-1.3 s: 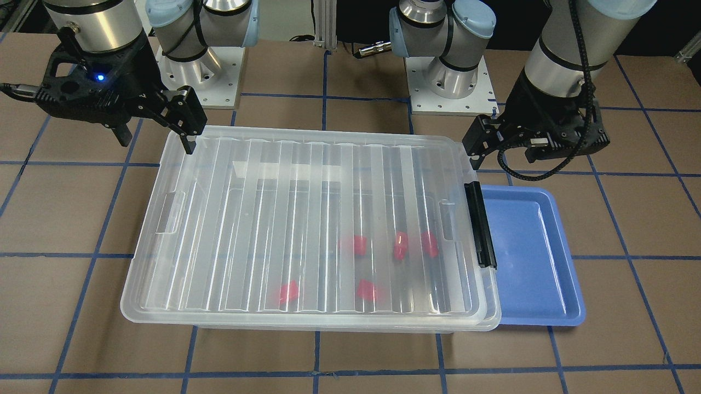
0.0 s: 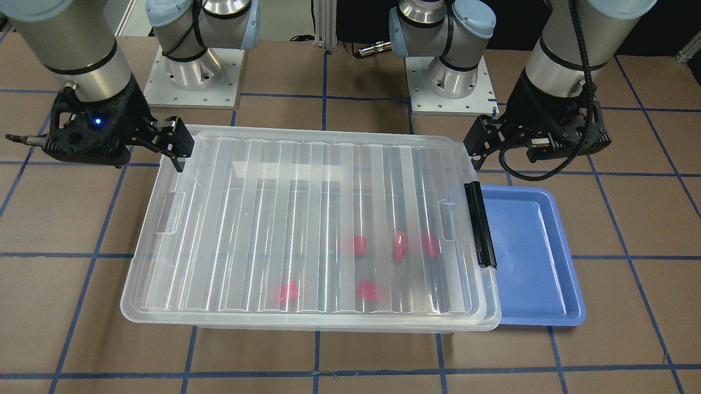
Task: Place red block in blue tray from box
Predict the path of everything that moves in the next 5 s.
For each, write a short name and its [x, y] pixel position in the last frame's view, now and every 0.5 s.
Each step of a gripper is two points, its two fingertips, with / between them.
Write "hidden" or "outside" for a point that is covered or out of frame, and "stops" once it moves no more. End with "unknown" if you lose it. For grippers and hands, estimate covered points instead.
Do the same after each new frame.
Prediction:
clear plastic box lid: [311, 227] [306, 226] [300, 226] [295, 225] [279, 225] [264, 224] [252, 224] [240, 224] [230, 225] [224, 225] [217, 225]
robot's left gripper: [527, 158]/[477, 165] [528, 159]/[478, 166] [526, 158]/[477, 165] [526, 156]/[476, 162] [529, 159]/[479, 166] [526, 164]/[477, 170] [521, 172]/[470, 173] [511, 182]/[461, 179] [493, 185]/[445, 179] [475, 196]/[430, 189] [465, 205]/[421, 196]
robot's right gripper: [179, 167]/[124, 164] [171, 198]/[122, 197] [168, 209]/[120, 208] [152, 210]/[103, 210] [132, 210]/[82, 211] [116, 210]/[65, 211] [102, 209]/[51, 210] [89, 214]/[37, 215] [80, 215]/[28, 215] [72, 216]/[20, 215] [62, 219]/[9, 218]

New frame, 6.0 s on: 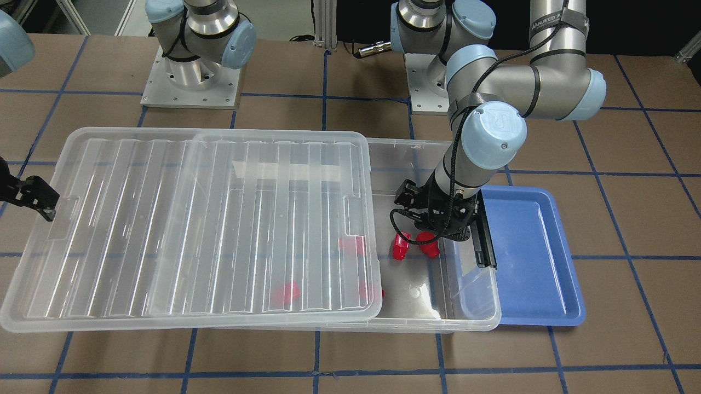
red block: [401, 245] [401, 245] [401, 245] [401, 245] [401, 245] [401, 245] hidden [402, 247] [423, 235] [452, 219] [509, 214]
robot's left gripper: [445, 222]/[406, 210] [441, 232]/[404, 220] [434, 235]/[398, 222] [432, 242]/[396, 229] [428, 250]/[395, 238] [420, 251]/[388, 239] [413, 250]/[394, 243] [410, 248]/[399, 244] [421, 235]/[409, 231] [455, 211]/[441, 208] [541, 212]/[528, 212]
robot's right gripper: [50, 217]/outside [42, 215]/outside [37, 214]/outside [16, 198]/outside outside [15, 141]/outside [32, 142]/outside [105, 144]/[44, 137] [166, 145]/[108, 135] [171, 144]/[113, 134] [173, 145]/[115, 135]

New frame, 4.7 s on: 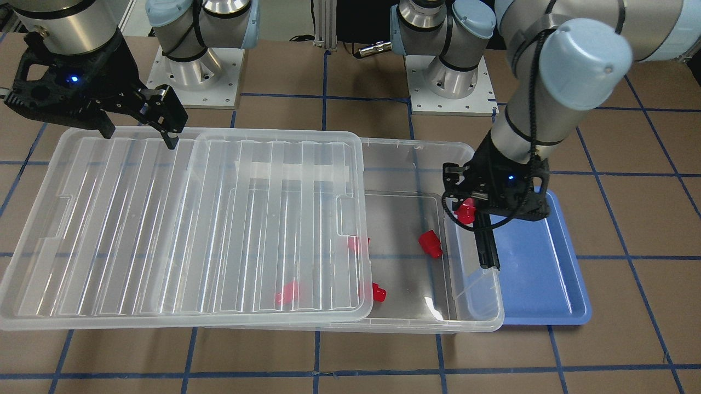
red block: [467, 211] [550, 217] [550, 229] [538, 243] [527, 256] stops
robot's left gripper: [496, 207]/[481, 206] [564, 217]/[552, 218] [554, 244]/[543, 244] [540, 255]/[528, 256] [555, 254]/[527, 255] [601, 225]/[560, 228] [603, 177]/[556, 180] [546, 157]/[498, 160] [516, 146]/[469, 150] stops
robot's right gripper: [172, 145]/[114, 135] [174, 145]/[116, 135] [173, 145]/[115, 135] [173, 145]/[115, 135] [172, 146]/[114, 137] [133, 149]/[72, 141] [45, 149]/outside outside [4, 206]/outside [18, 211]/outside [29, 213]/outside

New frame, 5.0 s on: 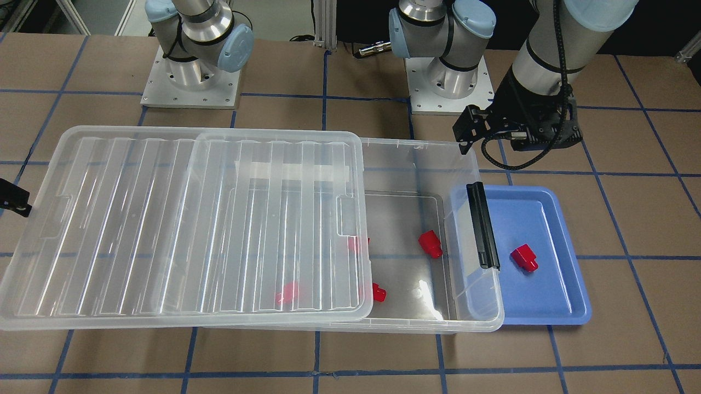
clear plastic box lid: [198, 224] [206, 225] [214, 225] [222, 225] [231, 224] [244, 224] [257, 224] [269, 225] [280, 226] [292, 226] [304, 227]
robot's right gripper: [30, 213]/outside [40, 215]/outside [46, 215]/outside [57, 209]/[6, 211] [63, 208]/[12, 209] [75, 209]/[24, 210] [85, 211]/[34, 211] [104, 213]/[53, 212] [116, 214]/[66, 213] [132, 215]/[82, 213] [138, 216]/[89, 213]

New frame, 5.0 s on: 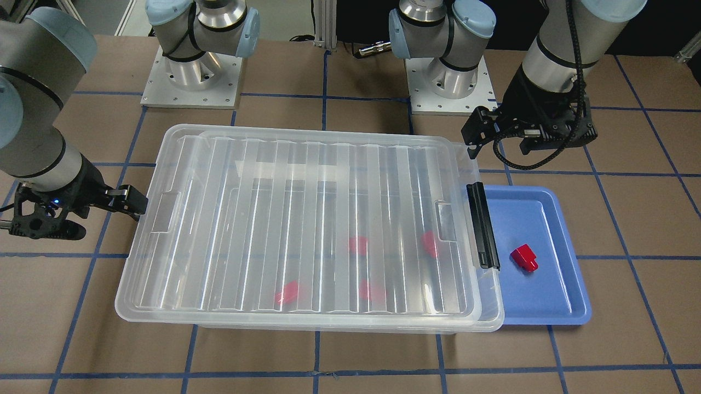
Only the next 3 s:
robot's right gripper: [139, 216]/[89, 213] [141, 216]/[92, 213] [145, 216]/[96, 214] [126, 211]/[72, 208] [111, 169]/[52, 165] [158, 149]/[99, 143] [181, 149]/[124, 142]

